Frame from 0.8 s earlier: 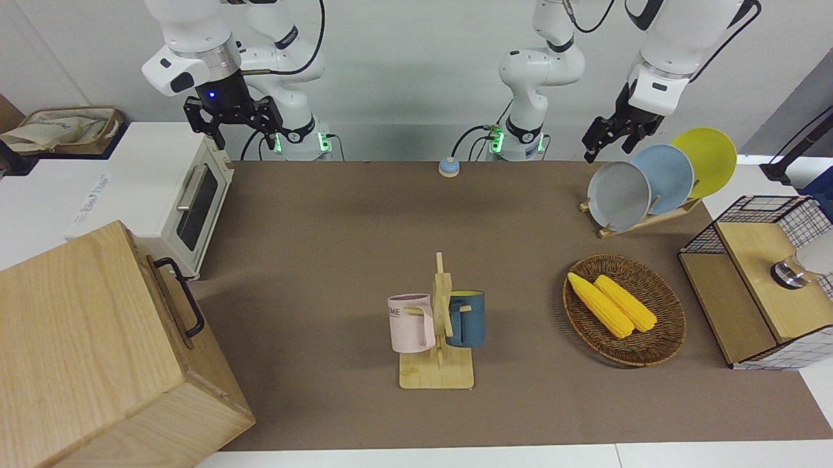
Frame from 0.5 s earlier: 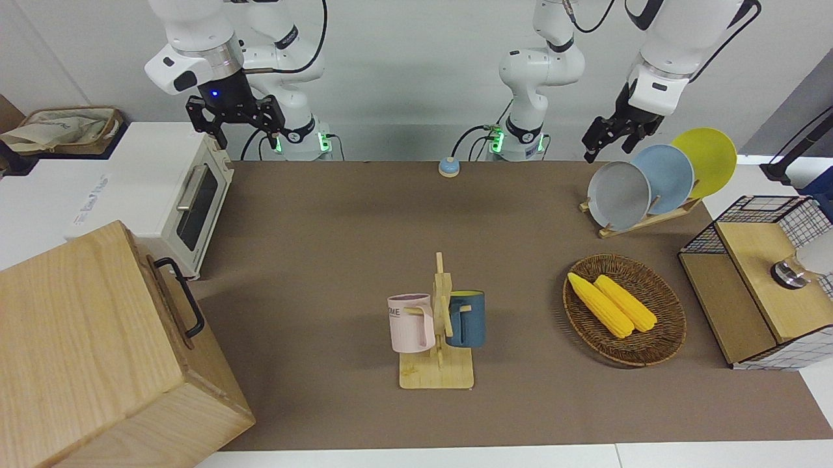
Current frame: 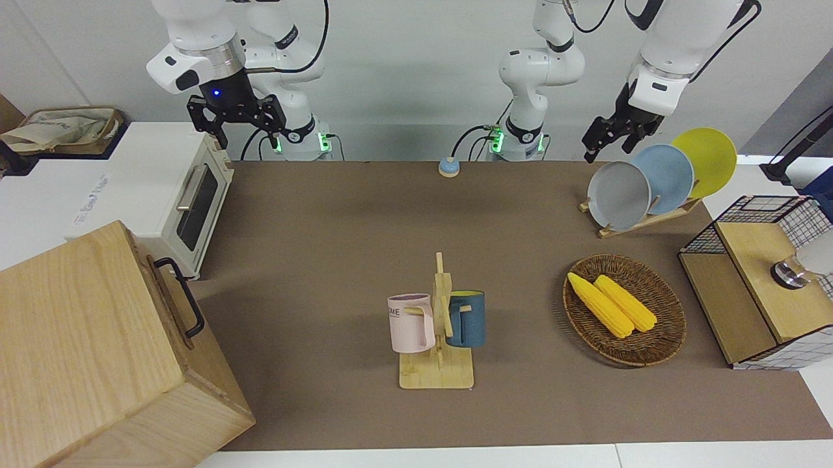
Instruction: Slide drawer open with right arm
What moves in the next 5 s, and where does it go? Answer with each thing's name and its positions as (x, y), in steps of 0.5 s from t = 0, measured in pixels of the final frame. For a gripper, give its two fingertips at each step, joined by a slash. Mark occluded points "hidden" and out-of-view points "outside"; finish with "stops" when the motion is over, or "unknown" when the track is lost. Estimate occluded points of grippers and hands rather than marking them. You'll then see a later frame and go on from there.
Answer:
robot's right gripper: (228, 146)/(274, 145) (236, 144)/(284, 147) (250, 150)/(296, 162) (253, 159)/(291, 177) (255, 177)/(281, 197) (257, 184)/(275, 206) (244, 194)/(261, 217) (210, 224)/(232, 248) (179, 247)/(203, 271) (163, 262)/(187, 284) (166, 274)/(181, 287)

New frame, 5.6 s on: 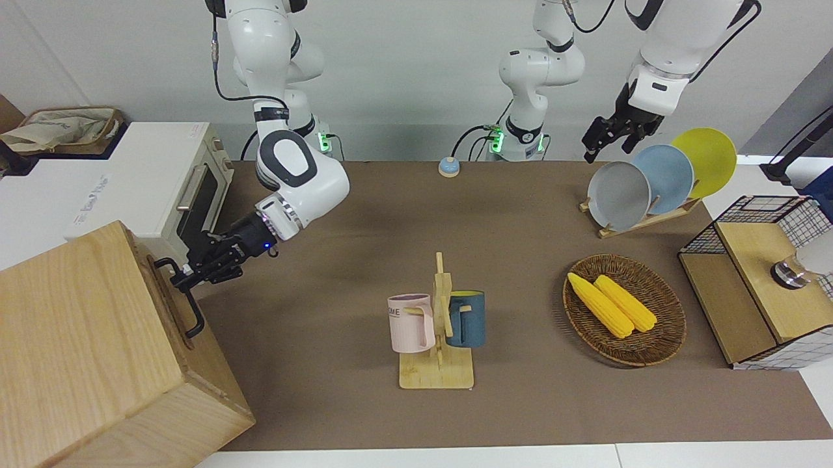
wooden drawer with black handle: (98, 355) (107, 349) (157, 322) (200, 298) (228, 281) (237, 276) stops
small green packet: hidden hidden (188, 289) (233, 267) (261, 250) (270, 245) stops
robot's right gripper: (175, 284)/(180, 289) (183, 281)/(188, 285) (234, 254)/(238, 259) (276, 232)/(280, 236) (306, 214)/(309, 218) (313, 209)/(315, 214) (313, 188)/(326, 210) (334, 174)/(349, 198) (316, 162)/(348, 180) (294, 150)/(337, 160) (245, 147)/(290, 150)

